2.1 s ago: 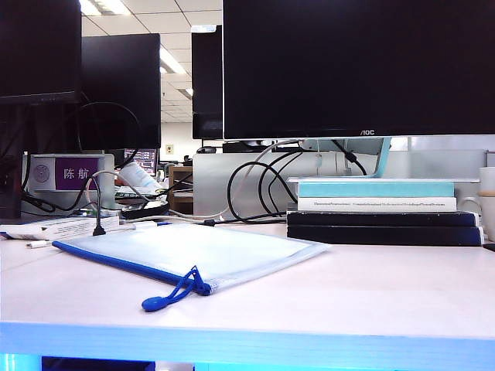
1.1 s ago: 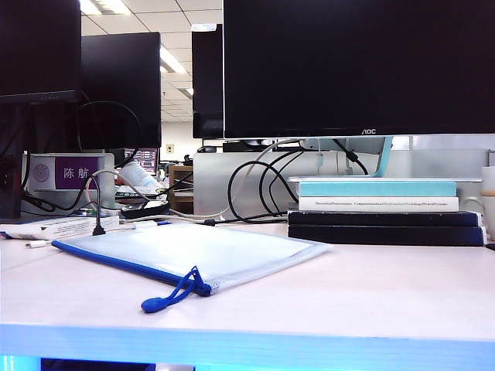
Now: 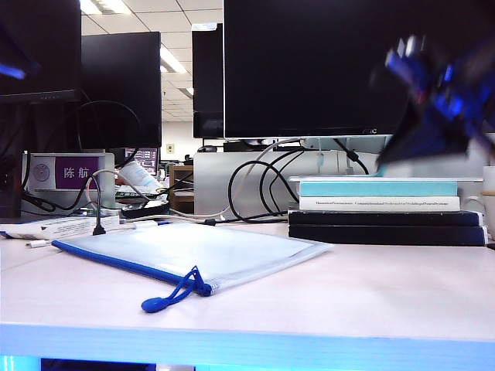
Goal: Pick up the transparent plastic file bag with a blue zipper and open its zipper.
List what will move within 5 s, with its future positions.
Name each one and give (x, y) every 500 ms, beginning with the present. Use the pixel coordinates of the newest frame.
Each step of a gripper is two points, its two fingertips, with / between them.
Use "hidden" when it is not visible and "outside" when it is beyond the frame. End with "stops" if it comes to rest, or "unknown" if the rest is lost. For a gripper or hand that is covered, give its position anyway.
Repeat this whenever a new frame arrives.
transparent file bag with blue zipper: (193, 253) (193, 253) (193, 253) (189, 252) (161, 240) (184, 180) (188, 157) (176, 147) (178, 143) (179, 153) (151, 198)
black cable with plug: (97, 206) (97, 206) (97, 206) (96, 205) (86, 203) (91, 206) stops
left gripper: (39, 70)/(23, 76) (70, 82)/(54, 87) (79, 84)/(63, 88) (81, 81)/(64, 86) (96, 81)/(65, 86) (169, 98)/(119, 100) (172, 107)/(101, 112) (172, 92)/(113, 107) (148, 116)/(102, 121) (146, 117)/(137, 121) (132, 66)/(127, 71)
right gripper: (376, 161)/(379, 165) (326, 202)/(345, 217) (312, 228)/(335, 246) (291, 236)/(311, 253) (269, 214)/(271, 217) (259, 107)/(263, 111) (248, 66)/(251, 70) (234, 47)/(236, 52) (238, 39)/(240, 44) (246, 56)/(249, 60) (296, 59)/(313, 83)

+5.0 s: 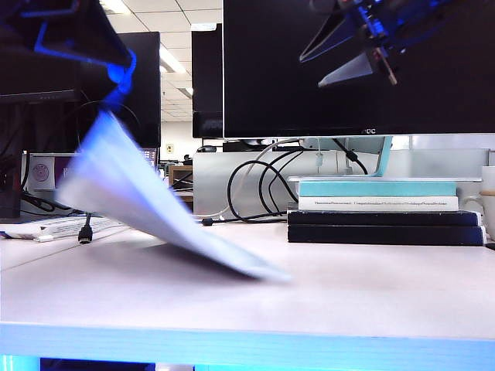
transparent file bag with blue zipper: (148, 202) (176, 160) (187, 147) (192, 146) (195, 134) (203, 136) (239, 114) (277, 107) (298, 162) (347, 244) (360, 267)
left gripper: (131, 61)/(126, 66) outside outside outside outside outside outside (73, 133)/(56, 142) (114, 99)/(69, 124) (126, 53)/(91, 92) (90, 52)/(61, 83)
right gripper: (300, 60)/(319, 85) (292, 3)/(299, 35) (253, 6)/(256, 29) (225, 5)/(227, 21) (209, 11)/(212, 17) (215, 31)/(218, 34) (224, 19)/(227, 22) outside (328, 18)/(337, 22) (380, 55)/(400, 57) outside

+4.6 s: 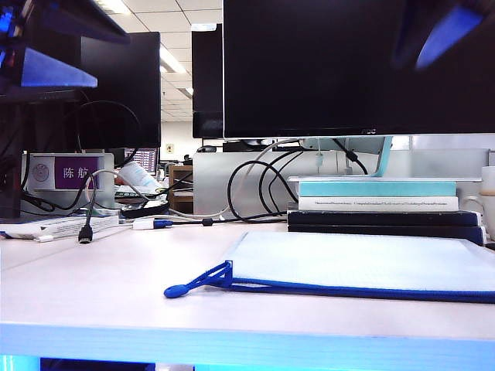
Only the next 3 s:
left gripper: (129, 39)/(97, 83) (75, 57)/(47, 83) outside outside outside outside outside

